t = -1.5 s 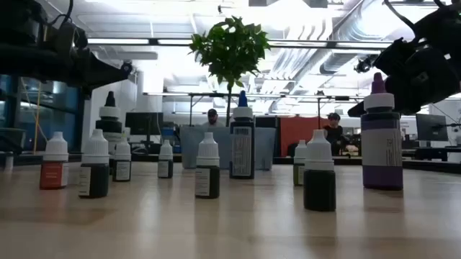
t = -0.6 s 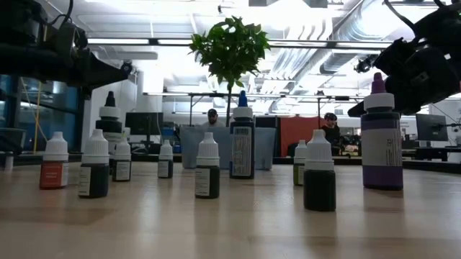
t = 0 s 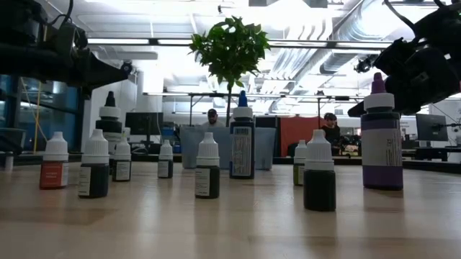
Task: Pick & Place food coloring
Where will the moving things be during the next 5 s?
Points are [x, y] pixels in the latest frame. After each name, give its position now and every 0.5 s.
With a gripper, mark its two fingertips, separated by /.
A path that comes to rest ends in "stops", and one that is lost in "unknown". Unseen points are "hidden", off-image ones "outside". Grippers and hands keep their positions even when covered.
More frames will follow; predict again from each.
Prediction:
robot's right gripper: [348, 113]/[348, 113] [348, 113]/[348, 113] [348, 113]/[348, 113] [348, 112]/[347, 112] [351, 111]/[351, 111] [376, 72]/[376, 72] [387, 7]/[387, 8] [423, 22]/[422, 23] outside outside outside

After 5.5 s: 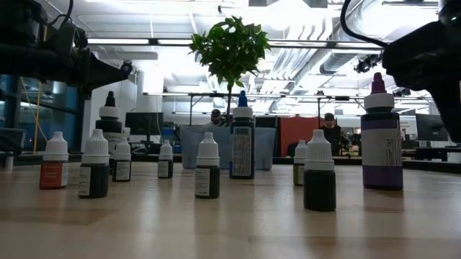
small yellow-green dropper bottle: hidden hidden hidden hidden hidden hidden hidden [457, 145] [436, 112] [357, 76] [288, 49]
robot's right gripper: outside [453, 150]/outside [450, 152]/outside [458, 153]/outside [458, 154]/outside [458, 169]/outside outside outside [437, 104]/[446, 107] [351, 74]/[355, 79] [290, 47]/[291, 53]

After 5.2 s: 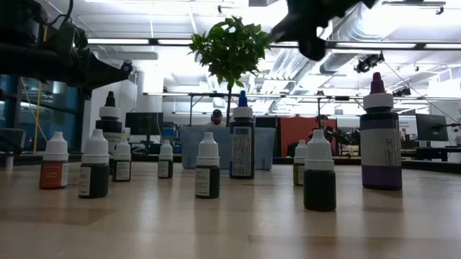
small yellow-green dropper bottle: [267, 39] [259, 70] [256, 95] [257, 109] [259, 124] [261, 136] [265, 146] [270, 155] [282, 158] stops
translucent plastic bin: [228, 147] [228, 147] [228, 147] [228, 147] [228, 147] [230, 147] [235, 147] [240, 148] [250, 148] stops
robot's right gripper: [271, 34]/[271, 39] [259, 67]/[260, 70] [254, 105]/[256, 106] [261, 131]/[264, 132] [259, 133]/[260, 134] [254, 133]/[255, 134] [266, 157]/[267, 158] [269, 158]/[269, 158] [272, 152]/[274, 153] [270, 128]/[272, 130] [279, 65]/[279, 72]

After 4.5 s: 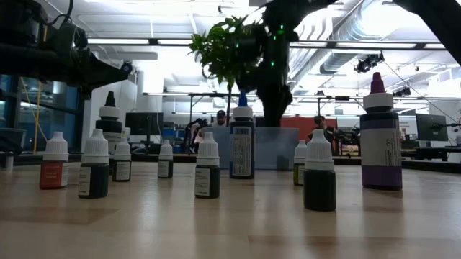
robot's right gripper: [270, 128]/[272, 130] [279, 65]/[279, 72] [334, 52]/[334, 61] [316, 100]/[316, 110] [304, 125]/[298, 129] [308, 139]/[304, 142] [304, 138]/[297, 141] [301, 145]/[295, 147] [297, 156]/[292, 158] stops

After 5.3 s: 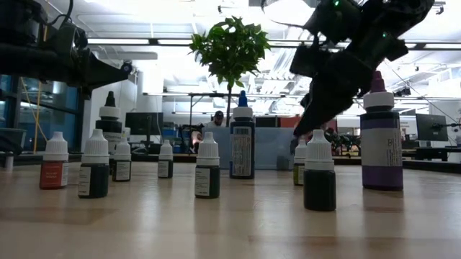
small dark dropper bottle: [296, 141] [283, 124] [271, 106] [270, 135] [274, 149] [275, 152] [276, 153] [269, 161] [265, 163] stops
translucent plastic bin: [250, 148] [250, 148] [250, 148] [250, 148] [258, 148] stops
robot's right gripper: [292, 134]/[291, 135] [275, 70]/[276, 73] [264, 87]/[266, 88] [264, 128]/[267, 128] [270, 145]/[274, 146] [269, 148]/[273, 149] [270, 149]/[274, 150] [271, 142]/[276, 144] [272, 138]/[279, 140] [267, 85]/[271, 90] [337, 44]/[335, 53]

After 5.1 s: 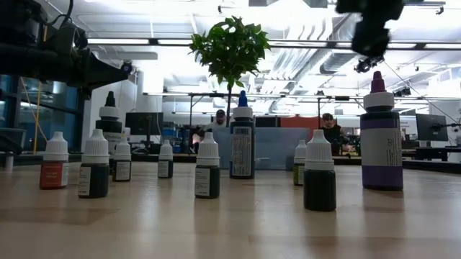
robot's right gripper: [356, 37]/[354, 47] outside outside outside outside outside outside outside outside outside outside

